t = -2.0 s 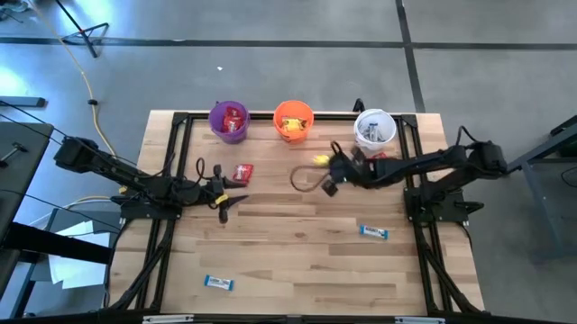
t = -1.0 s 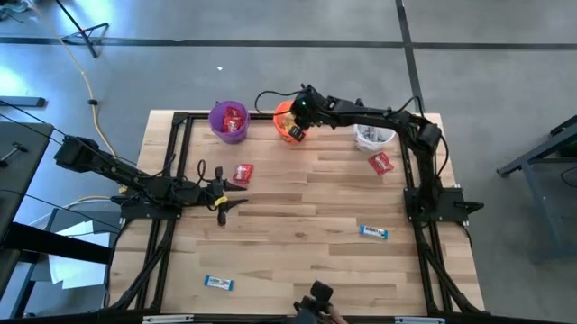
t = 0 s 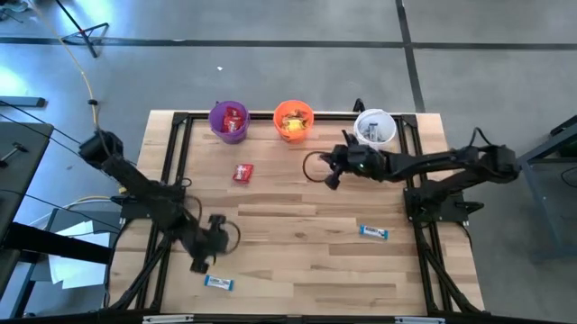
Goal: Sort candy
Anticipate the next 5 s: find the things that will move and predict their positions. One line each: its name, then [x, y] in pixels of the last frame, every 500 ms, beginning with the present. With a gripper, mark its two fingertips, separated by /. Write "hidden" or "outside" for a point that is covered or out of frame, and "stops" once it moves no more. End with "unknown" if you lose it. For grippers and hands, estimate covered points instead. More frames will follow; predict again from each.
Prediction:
blue and white candy bar: [218, 283] [218, 283] [219, 283] [221, 278] [243, 238] [280, 183] [292, 180] [294, 182] [295, 182] [313, 170] hidden
robot's left gripper: [226, 249]/[226, 249] [216, 271]/[214, 280] [216, 276]/[214, 287] [217, 275]/[216, 279] [232, 235]/[232, 235] [276, 182]/[276, 182] [289, 180]/[289, 181] [291, 183]/[290, 183] [292, 181]/[292, 183] [294, 171]/[291, 181] [290, 179]/[288, 190]
robot's right gripper: [320, 156]/[320, 156] [323, 162]/[323, 162] [323, 162]/[323, 162] [323, 162]/[323, 162] [323, 163]/[323, 162] [320, 165]/[320, 165] [305, 181]/[306, 169] [298, 190]/[297, 177] [297, 184]/[297, 182] [309, 169]/[309, 169] [362, 123]/[362, 122]

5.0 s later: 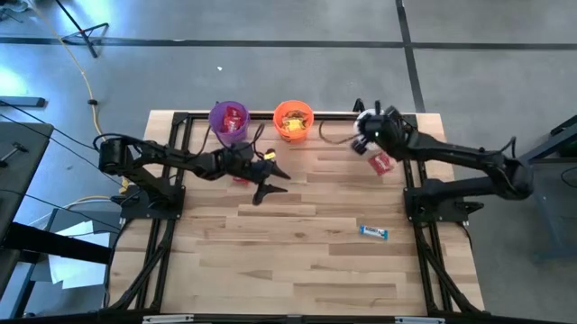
red candy packet: [243, 173] hidden hidden hidden hidden hidden hidden [241, 190] [238, 190] [242, 186] [241, 185]
robot's left gripper: [290, 179]/[288, 190] [285, 180]/[283, 191] [260, 171]/[260, 181] [246, 168]/[248, 179] [241, 170]/[240, 181] [240, 178]/[238, 189] [236, 185]/[232, 196] [234, 195]/[229, 206] [231, 191]/[227, 201] [233, 194]/[233, 194] [236, 197]/[236, 199]
robot's right gripper: [362, 123]/[362, 122] [372, 124]/[374, 123] [368, 122]/[377, 115] [363, 128]/[369, 122] stops

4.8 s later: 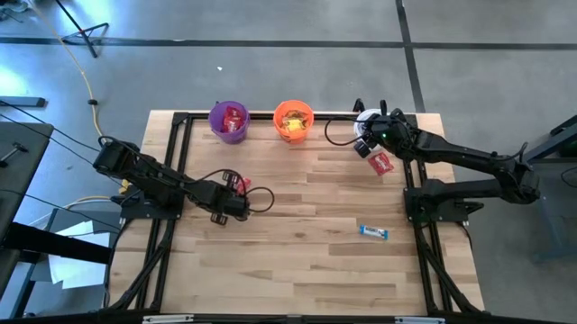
red candy packet: [242, 185] [240, 184] [241, 184] [242, 184] [246, 160] [236, 118] [234, 120] hidden [232, 120] stops
robot's left gripper: [233, 194]/[233, 194] [239, 192]/[237, 198] [242, 189]/[242, 197] [240, 189]/[240, 190] [248, 164]/[248, 164] [231, 114]/[231, 114] [231, 110]/[231, 111] [242, 111]/[246, 117] [268, 143]/[270, 151] [271, 164]/[272, 173] [271, 165]/[272, 174]
robot's right gripper: [363, 128]/[369, 122] [363, 128]/[369, 122] [363, 128]/[369, 122] [363, 128]/[369, 122] [363, 128]/[369, 122] [363, 128]/[369, 122] [362, 129]/[368, 123] [356, 136]/[357, 136] [353, 190]/[353, 190] [363, 233]/[365, 226] [361, 233]/[365, 222]

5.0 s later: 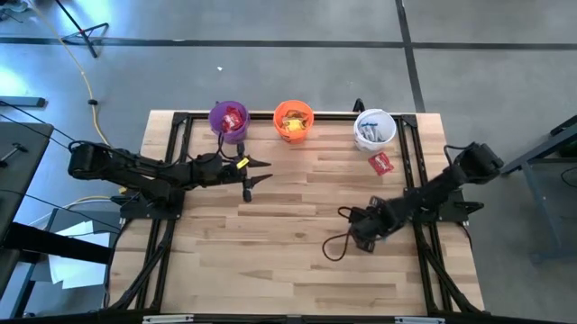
robot's right gripper: [361, 233]/[365, 222] [360, 223]/[360, 222] [356, 220]/[356, 220] [363, 190]/[363, 190] [379, 136]/[379, 136] [381, 116]/[381, 116] [376, 122]/[383, 118] [372, 167]/[379, 162] [373, 165]/[381, 161] [373, 163]/[376, 161] [375, 172]/[382, 166]

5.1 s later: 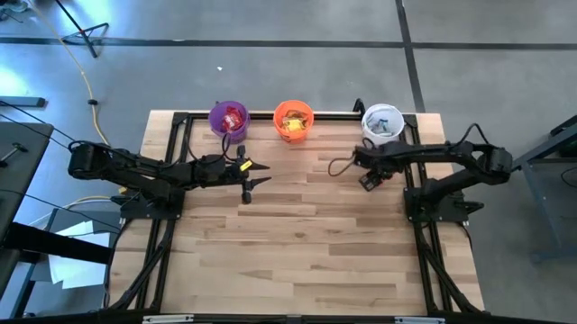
red candy packet: hidden hidden hidden hidden hidden [349, 174] [348, 176] [346, 175] [333, 182] [320, 190] [313, 196]
robot's left gripper: [270, 169]/[271, 177] [270, 169]/[271, 177] [270, 172]/[271, 180] [270, 172]/[271, 181] [270, 174]/[271, 183] [267, 174]/[267, 181] [267, 174]/[267, 182] [267, 178]/[267, 186] [270, 183]/[270, 191] [290, 193]/[289, 203] [306, 190]/[304, 202]
robot's right gripper: [377, 177]/[384, 171] [378, 173]/[386, 169] [372, 173]/[373, 172] [371, 174]/[381, 169] [370, 173]/[371, 173] [356, 183]/[356, 182] [351, 184]/[360, 176] [350, 189]/[360, 178] [348, 188]/[348, 188] [327, 196]/[327, 196] [321, 204]/[321, 204]

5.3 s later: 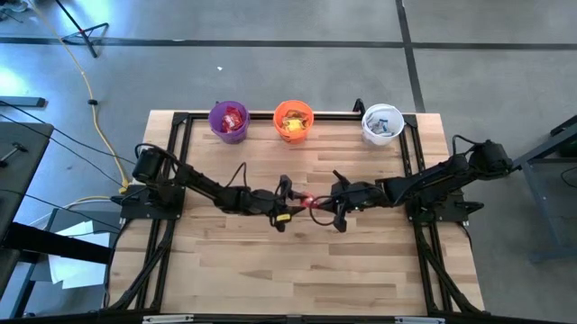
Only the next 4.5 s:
red candy packet: [308, 201] [305, 202] hidden hidden [231, 117] stops
robot's left gripper: [308, 198]/[306, 207] [306, 203]/[306, 203] [289, 179]/[289, 179] [221, 122]/[221, 122] [221, 112]/[221, 112] [225, 112]/[229, 116] [239, 130]/[244, 138] [242, 165]/[243, 169] [234, 175]/[234, 175] [228, 173]/[228, 173]
robot's right gripper: [318, 207]/[318, 207] [317, 209]/[317, 208] [319, 205]/[320, 195] [325, 197]/[326, 189] [325, 197]/[327, 188] [325, 195]/[327, 186] [325, 185]/[326, 180] [333, 180]/[333, 180] [340, 182]/[340, 182] [344, 174]/[344, 174]

